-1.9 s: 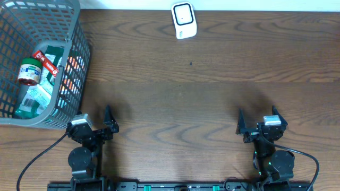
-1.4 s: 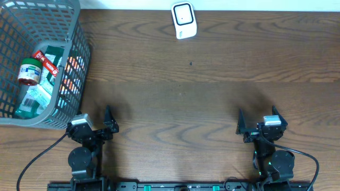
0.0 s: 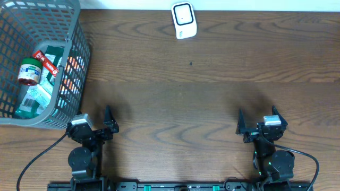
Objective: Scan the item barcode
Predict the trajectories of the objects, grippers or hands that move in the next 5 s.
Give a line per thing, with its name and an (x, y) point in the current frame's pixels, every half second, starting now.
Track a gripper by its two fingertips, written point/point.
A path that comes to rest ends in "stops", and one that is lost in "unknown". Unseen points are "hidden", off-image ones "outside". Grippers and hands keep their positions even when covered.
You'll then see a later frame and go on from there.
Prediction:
robot's left gripper: (80, 113)/(109, 109) (85, 112)/(113, 110) (92, 106)/(121, 109) (76, 56)/(110, 54) (36, 31)/(70, 24) outside/(17, 47) (5, 88)/(27, 67) (15, 93)/(31, 78) (16, 102)/(35, 82) (20, 94)/(41, 75) (29, 102)/(47, 85)

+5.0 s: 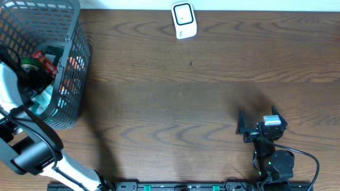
light teal wipes packet: (41, 94) (41, 94) (41, 94) (37, 86) (25, 65) (25, 53) (72, 77) (118, 101) (129, 107) (136, 108) (146, 107)
robot's left gripper: (29, 102)/(47, 85) (28, 109)/(43, 94) (29, 107)/(42, 95) (36, 102)/(41, 96) (7, 70)/(8, 69) (34, 51)/(35, 51) (128, 62)/(129, 62) (117, 80)/(128, 78) (115, 97)/(116, 97) (131, 107)/(132, 106) (118, 108)/(134, 105)

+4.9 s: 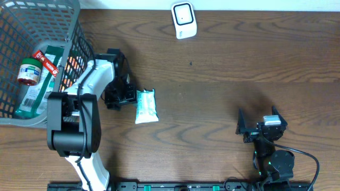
light teal wipes packet: (146, 107) (146, 107) (146, 107) (150, 105) (171, 96) (187, 95) stops
robot's left gripper: (121, 109)/(136, 105) (127, 100)/(137, 98) (133, 103)/(141, 103) (142, 103)/(143, 103) (160, 91)/(161, 91) (185, 93)/(187, 93) (180, 92)/(190, 92) (173, 91)/(188, 90) (107, 46)/(125, 41) (39, 50)/(56, 38) (20, 57)/(42, 39)

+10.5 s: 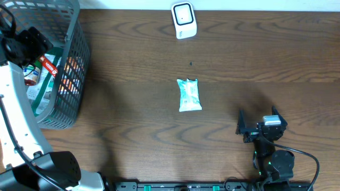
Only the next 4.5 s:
red Nescafe stick sachet: (46, 63) (46, 63) (46, 63) (46, 63) (46, 63) hidden hidden (65, 29) (144, 63) (184, 84)
robot's left gripper: (20, 57)/(42, 39) (20, 57)/(42, 39) (19, 57)/(42, 39) (11, 42)/(34, 22) (29, 62)/(42, 47) (46, 75)/(54, 67) (42, 66)/(43, 66) (57, 49)/(58, 48) (147, 80)/(148, 80) (175, 99)/(176, 98)

